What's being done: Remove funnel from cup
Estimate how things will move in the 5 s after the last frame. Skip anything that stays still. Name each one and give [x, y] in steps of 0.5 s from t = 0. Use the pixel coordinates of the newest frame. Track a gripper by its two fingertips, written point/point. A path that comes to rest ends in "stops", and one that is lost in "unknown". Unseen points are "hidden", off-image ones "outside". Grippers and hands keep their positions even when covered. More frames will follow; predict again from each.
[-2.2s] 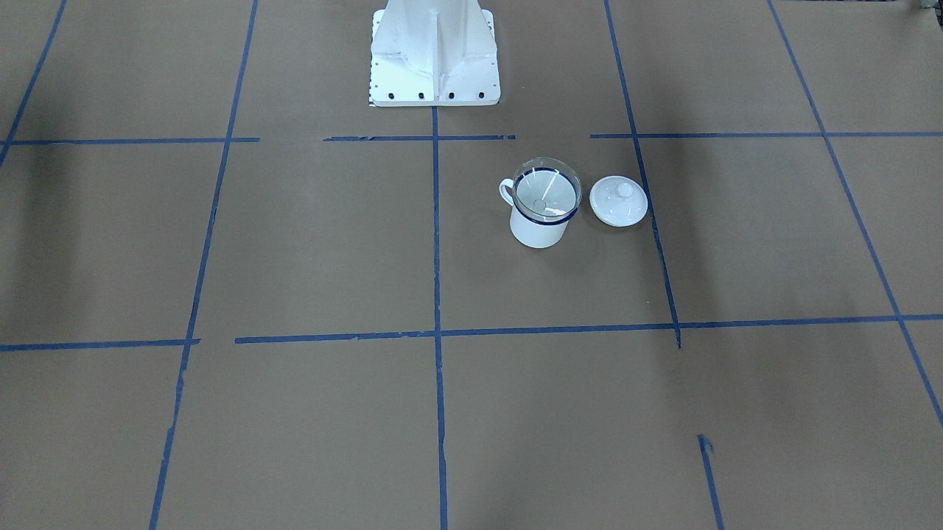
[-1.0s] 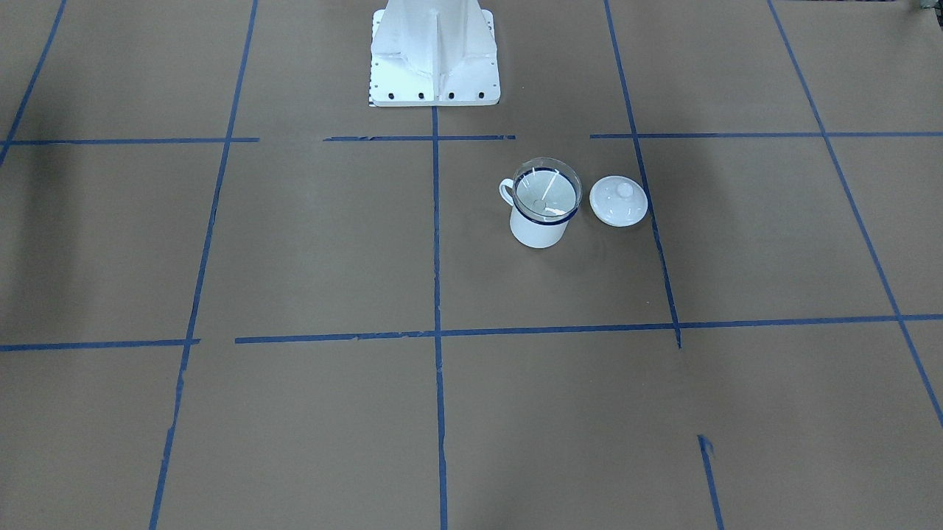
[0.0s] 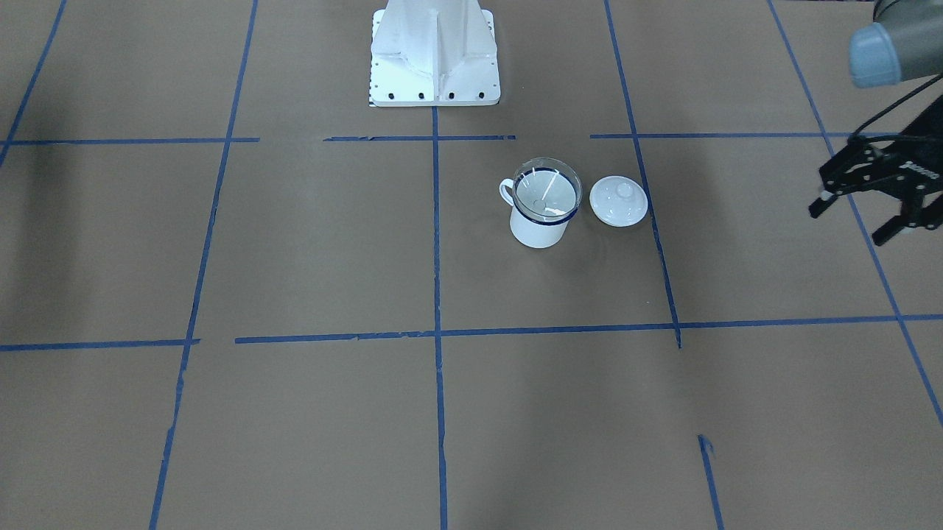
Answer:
clear plastic funnel: [547, 193] [547, 193] [547, 193] [547, 192] [548, 187] [549, 182] [557, 202] [571, 244] [574, 348] [582, 394] [583, 414]
robot's left gripper: [873, 242]/[813, 216] [684, 217]/[633, 205] [578, 183]/[525, 184] [549, 192]/[499, 195] [530, 198]/[506, 199] [516, 193]/[514, 193] [536, 166]/[533, 166] [550, 229]/[548, 230] [564, 357]/[563, 358] [577, 415]/[577, 417] [583, 416]/[578, 424]

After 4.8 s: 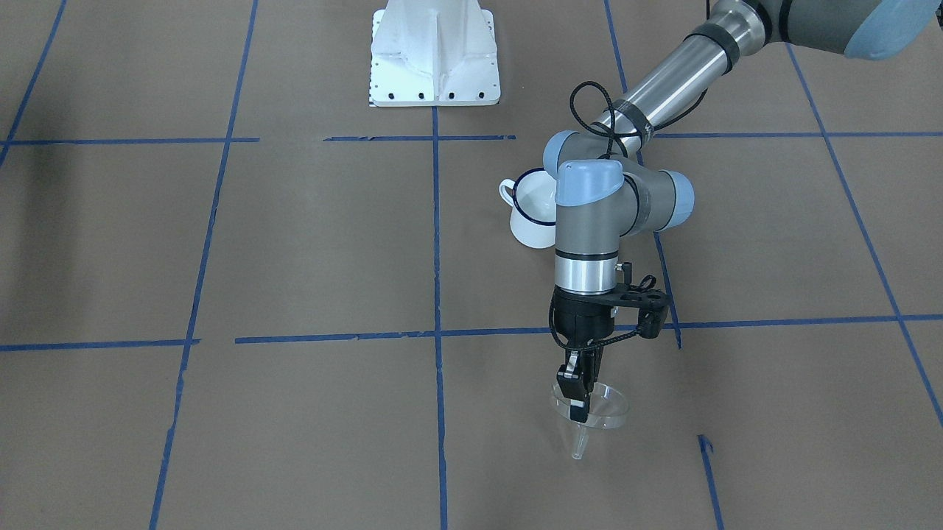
clear plastic funnel: [588, 411] [576, 418] stops
robot's left gripper: [581, 419]/[580, 421] [590, 405]/[573, 427] [603, 356]/[565, 372] [662, 248]/[606, 248] [694, 185]/[636, 180] [649, 180]/[602, 173] [656, 198]/[607, 190] [655, 201]/[609, 191] [645, 190]/[608, 183] [635, 193]/[602, 188] [637, 197]/[605, 192]

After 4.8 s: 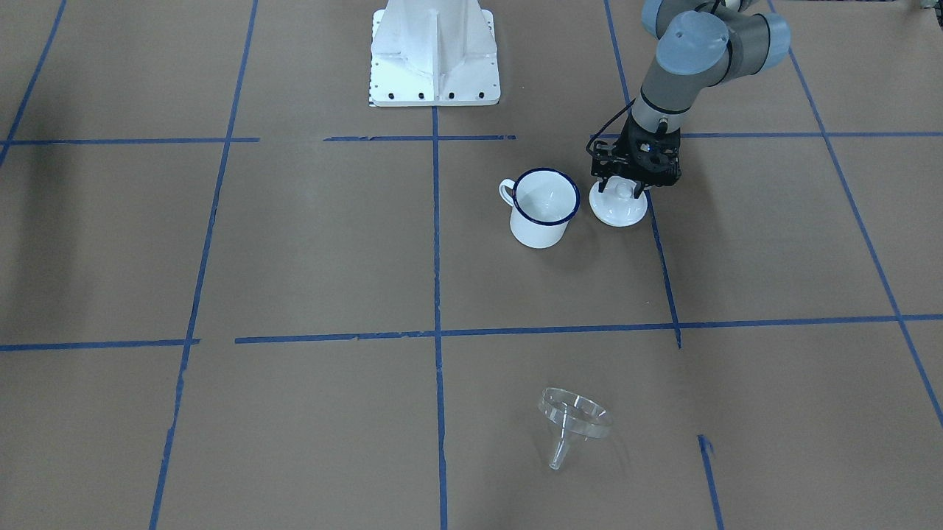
white round lid: [619, 200] [617, 200] [613, 199] [596, 189] [580, 178] [557, 177] [550, 182] [548, 186] [548, 190] stops
robot's left gripper: [635, 197]/[603, 191] [636, 197]/[607, 192] [631, 195]/[613, 192] [663, 171]/[642, 168] [612, 155]/[590, 152] [571, 172]/[550, 170] [565, 175]/[545, 173] [565, 180]/[544, 178] [563, 184]/[543, 182] stops

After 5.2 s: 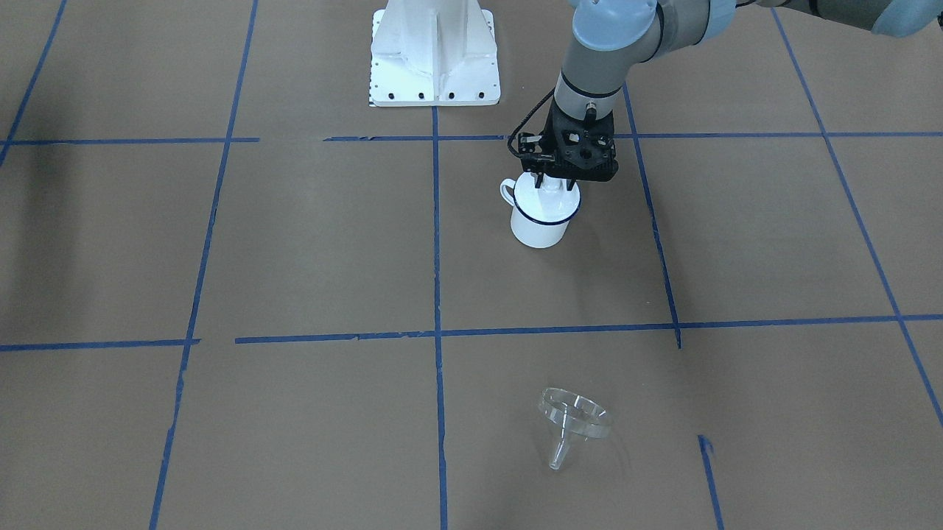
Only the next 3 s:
robot's left gripper: [565, 188]/[541, 187] [591, 188]/[537, 181] [744, 218]/[679, 202] [933, 183]/[868, 172] outside outside outside

